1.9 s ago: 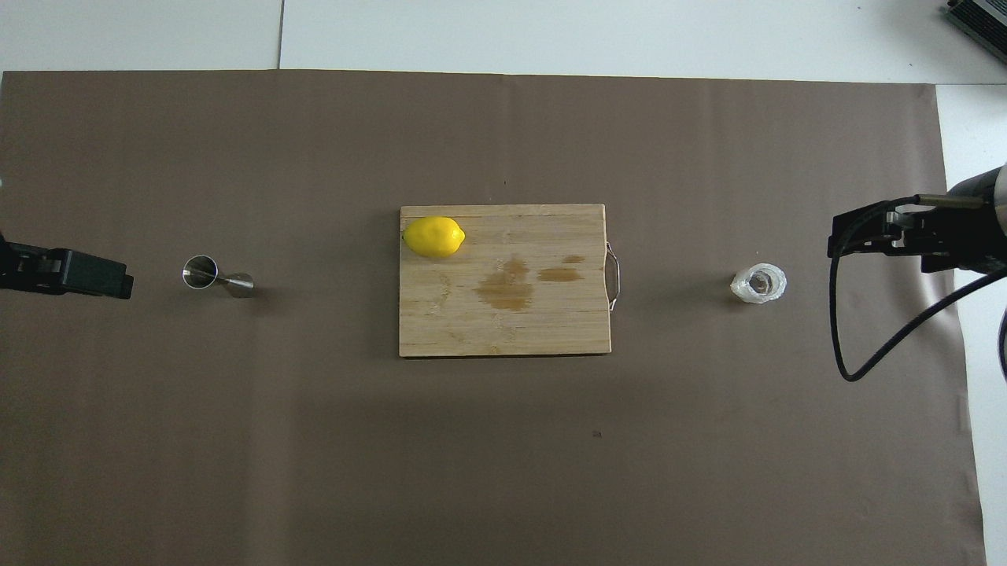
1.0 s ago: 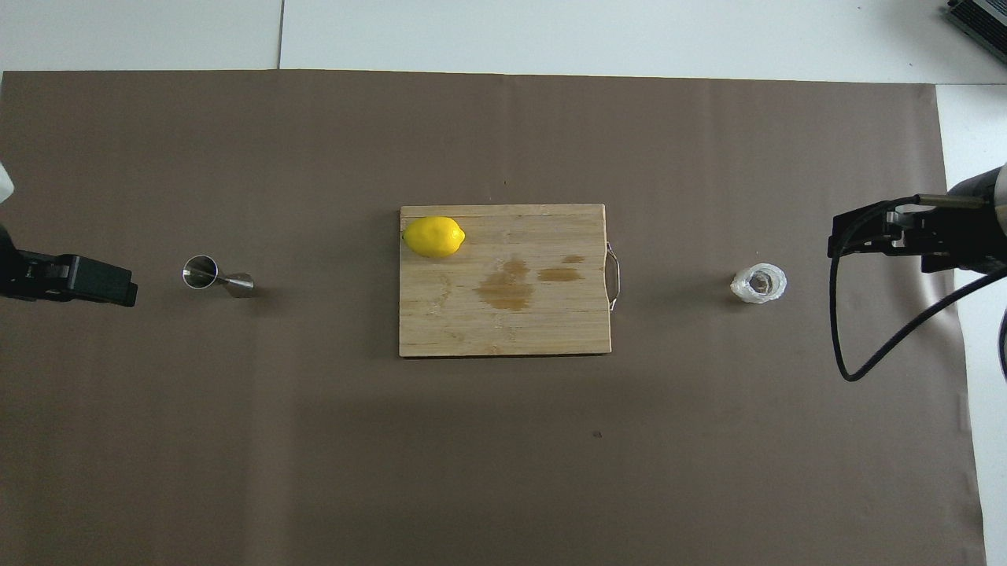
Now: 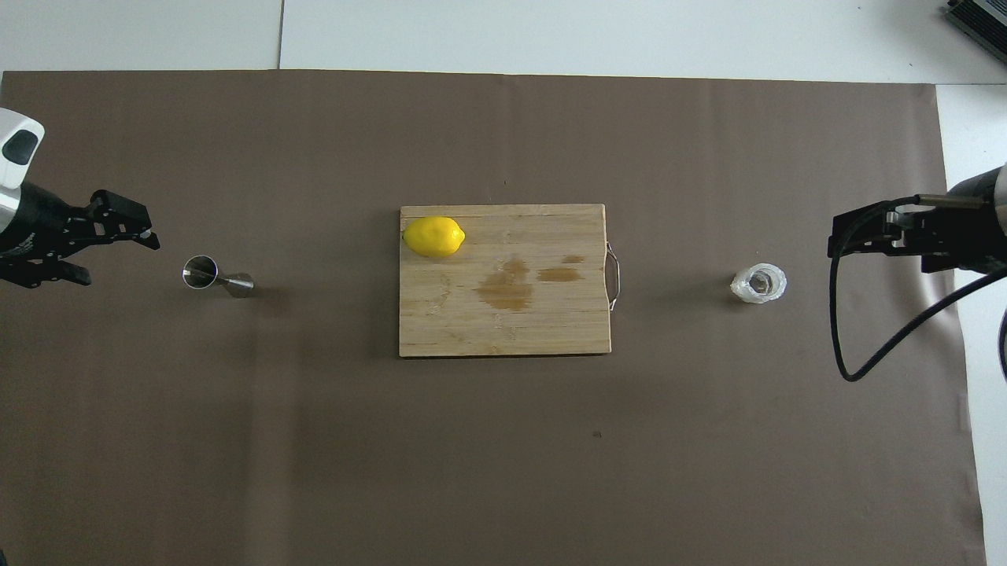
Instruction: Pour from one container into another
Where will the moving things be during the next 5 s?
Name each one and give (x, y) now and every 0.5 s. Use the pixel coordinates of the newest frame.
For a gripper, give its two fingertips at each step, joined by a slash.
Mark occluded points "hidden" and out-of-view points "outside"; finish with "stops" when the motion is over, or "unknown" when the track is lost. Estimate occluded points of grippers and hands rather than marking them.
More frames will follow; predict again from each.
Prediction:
robot's left gripper: (148, 240)/(84, 275) (158, 226)/(144, 292) (178, 241)/(187, 302) (159, 244)/(180, 299) (174, 251)/(194, 305) (184, 248)/(204, 302) (188, 251)/(206, 302) (188, 253)/(205, 300) (189, 256)/(205, 296) (193, 260)/(205, 289) (192, 251)/(203, 280)

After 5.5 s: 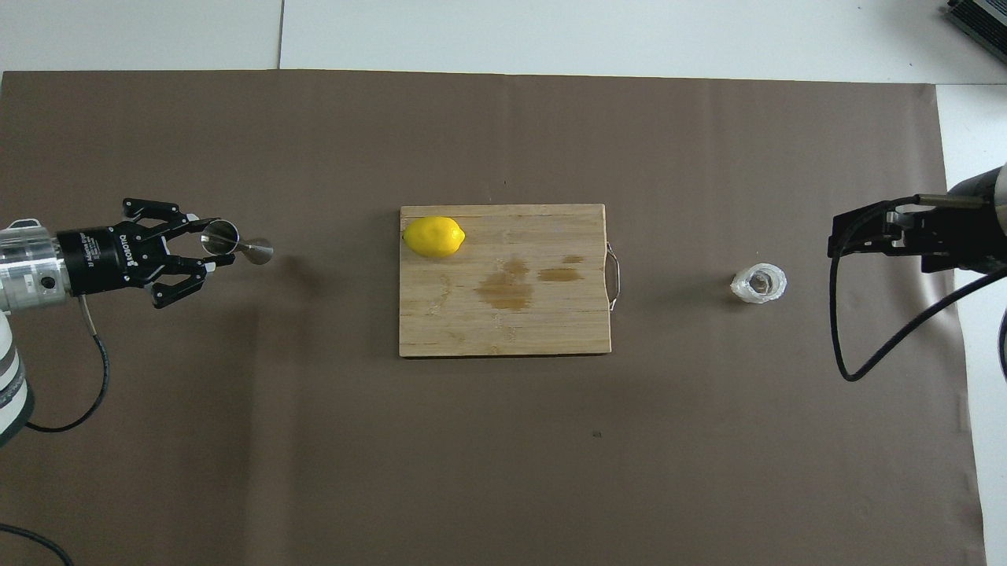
steel jigger: (236, 244) (366, 220) (473, 218) (541, 226) (555, 239) (559, 252) (560, 265) stops
robot's left gripper: (256, 208)/(268, 240) (366, 195)/(380, 227) (485, 203)/(509, 230) (537, 213)/(560, 239) (542, 218)/(564, 244) (549, 237)/(569, 264) (550, 253)/(570, 279) (536, 234)/(574, 284) (504, 203)/(530, 266) (423, 203)/(426, 270) (371, 202)/(348, 265)
robot's right gripper: (924, 260)/(836, 246) (924, 260)/(836, 246) (924, 260)/(836, 246) (924, 260)/(836, 246) (924, 260)/(836, 246) (924, 260)/(836, 246) (924, 260)/(836, 246) (924, 260)/(836, 246) (924, 260)/(836, 246) (922, 262)/(835, 251) (888, 263)/(819, 293)

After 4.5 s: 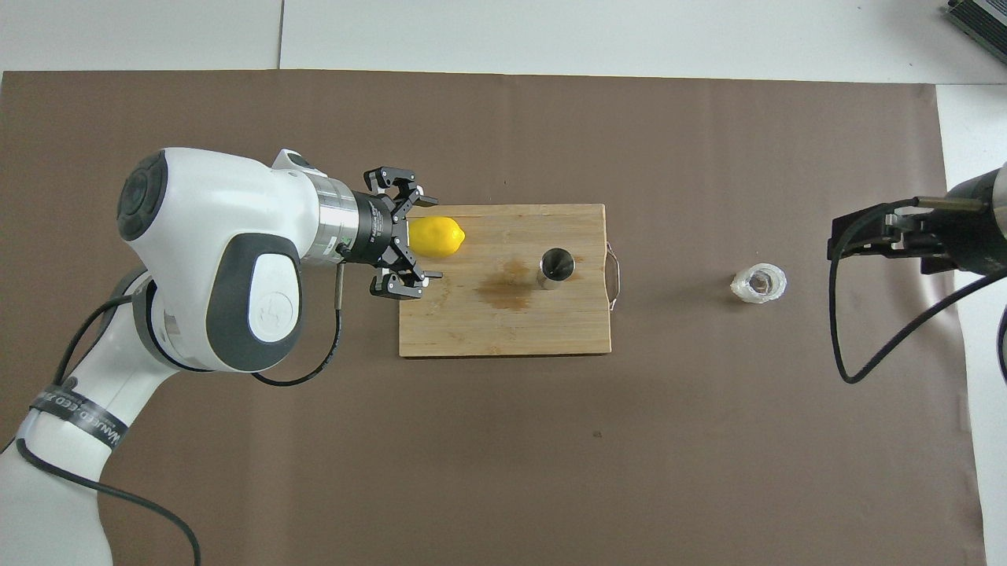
small clear glass: (758, 283) (758, 283) (758, 283) (758, 283) (758, 283) (758, 283) (758, 283) (755, 281) (749, 277) (727, 263) (701, 251)
robot's left gripper: (421, 204)/(423, 271) (369, 202)/(346, 264) (293, 207)/(243, 251) (213, 210)/(145, 220) (158, 231)/(78, 225) (140, 259)/(51, 248) (153, 278)/(66, 270) stops
robot's right gripper: (922, 262)/(835, 252) (886, 263)/(818, 296) (840, 247)/(819, 312) (804, 243)/(812, 303) (787, 241)/(794, 297) (769, 253)/(775, 307) (746, 260)/(753, 312) (743, 269)/(746, 301) (738, 266)/(741, 295) (716, 249)/(718, 279) (693, 236)/(692, 268)

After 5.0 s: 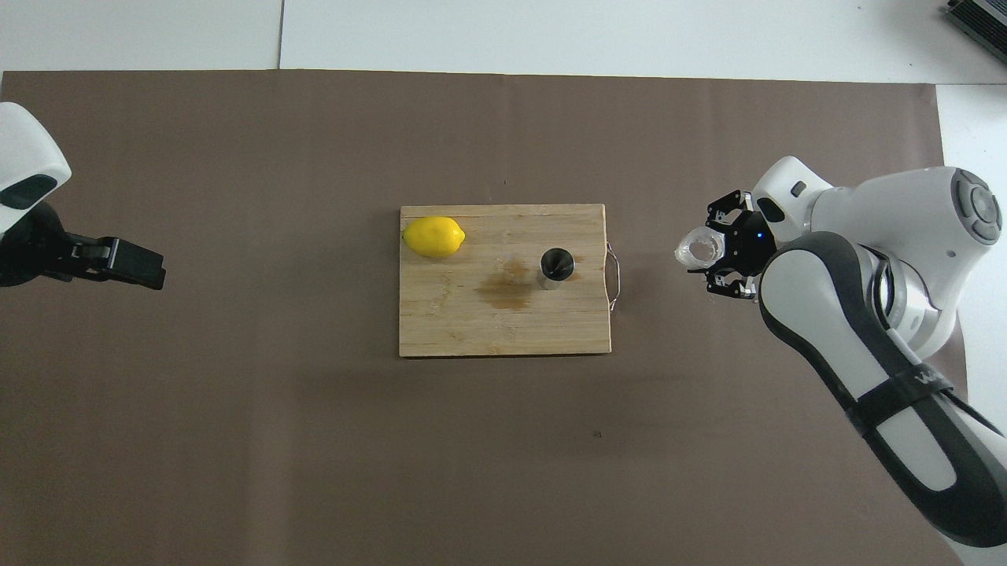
small clear glass: (700, 250) (669, 244) (644, 244) (620, 249) (601, 252) (587, 254) hidden hidden (592, 237) stops
robot's right gripper: (692, 235)/(691, 267) (664, 231)/(662, 263) (640, 232)/(639, 266) (617, 240)/(619, 275) (610, 236)/(613, 269) (591, 228)/(596, 262) (589, 225)/(598, 257) (587, 223)/(600, 254) stops

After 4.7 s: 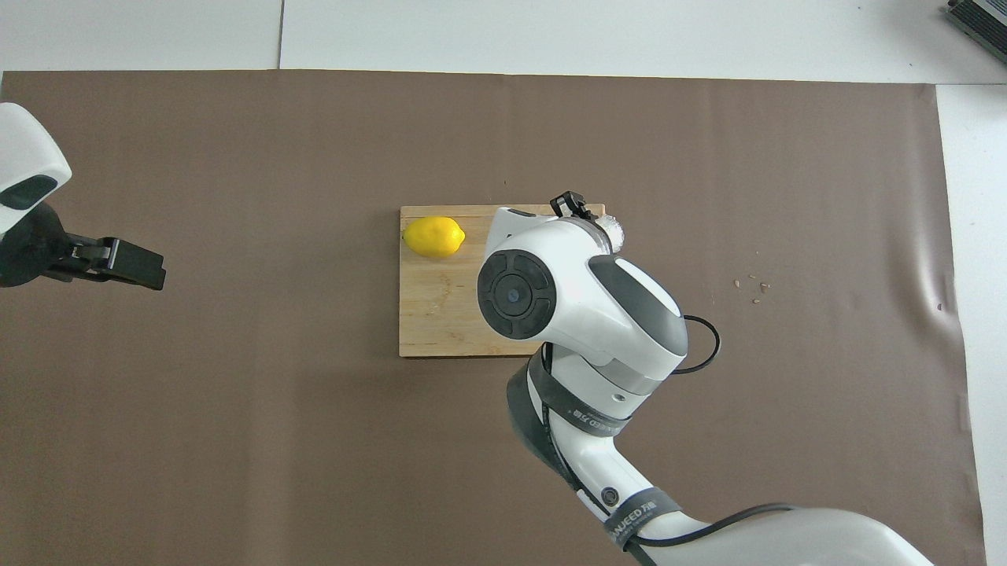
small clear glass: (601, 236) (598, 239) (597, 241) (602, 241) (609, 242) (606, 244) hidden (639, 241) (663, 245) (706, 254) (730, 279)
robot's right gripper: (593, 219)/(609, 249) (587, 222)/(602, 252) (591, 222)/(608, 252) (591, 224)/(608, 253) (606, 220)/(621, 252) (593, 232)/(605, 264) (605, 226)/(613, 259) (634, 220)/(641, 253) (669, 223)/(672, 255) (706, 245)/(708, 275) (721, 270)/(723, 299)

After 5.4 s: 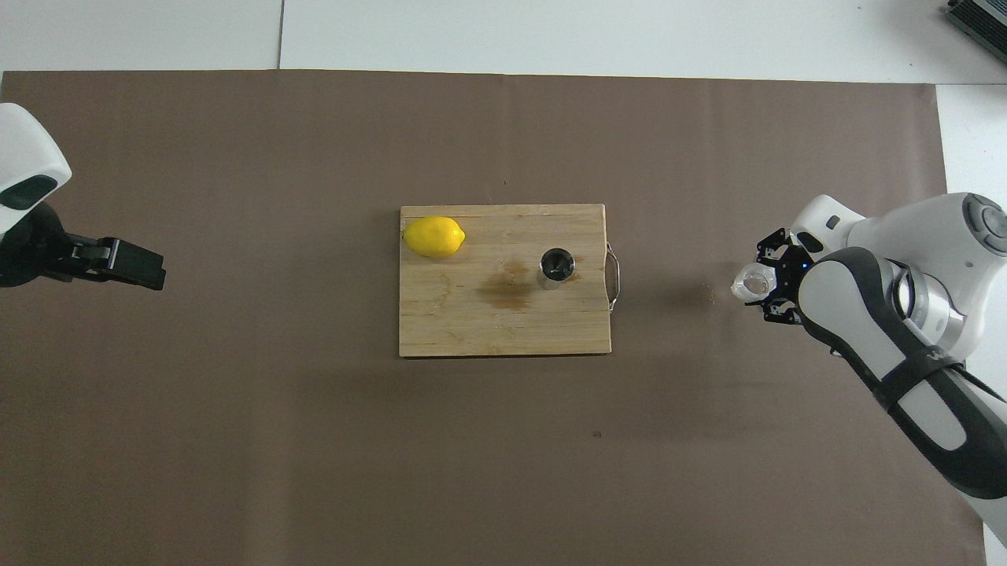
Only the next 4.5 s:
robot's right gripper: (745, 271)/(748, 300) (757, 276)/(759, 304) (754, 269)/(758, 309) (766, 249)/(768, 306) (787, 244)/(772, 306) (843, 247)/(791, 300) (878, 216)/(807, 252) (950, 250)/(859, 258) (989, 261)/(897, 262) (969, 280)/(878, 274)

